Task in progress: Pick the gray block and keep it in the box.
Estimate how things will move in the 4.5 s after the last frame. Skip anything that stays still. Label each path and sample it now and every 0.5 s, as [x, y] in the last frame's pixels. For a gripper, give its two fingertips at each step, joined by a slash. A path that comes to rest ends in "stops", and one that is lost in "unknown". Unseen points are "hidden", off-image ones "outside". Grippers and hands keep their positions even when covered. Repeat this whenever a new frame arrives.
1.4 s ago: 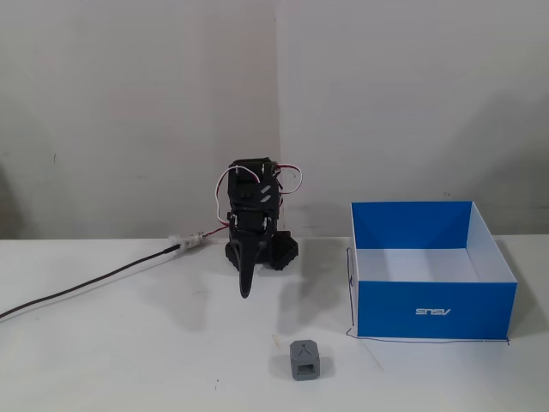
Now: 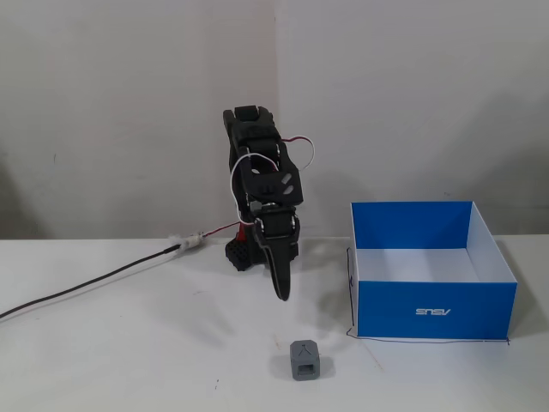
gray block: [305, 360] [305, 360] [305, 360] [314, 306] [371, 212] [410, 258] hidden hidden hidden hidden
gripper: [285, 302]/[287, 303] [298, 337]/[301, 351] [306, 357]/[310, 373] [306, 310]/[309, 315] [381, 195]/[390, 189] [415, 184]/[440, 166] [349, 186]/[349, 185] [240, 258]/[240, 258] [251, 288]/[251, 288] [249, 294]/[250, 294]

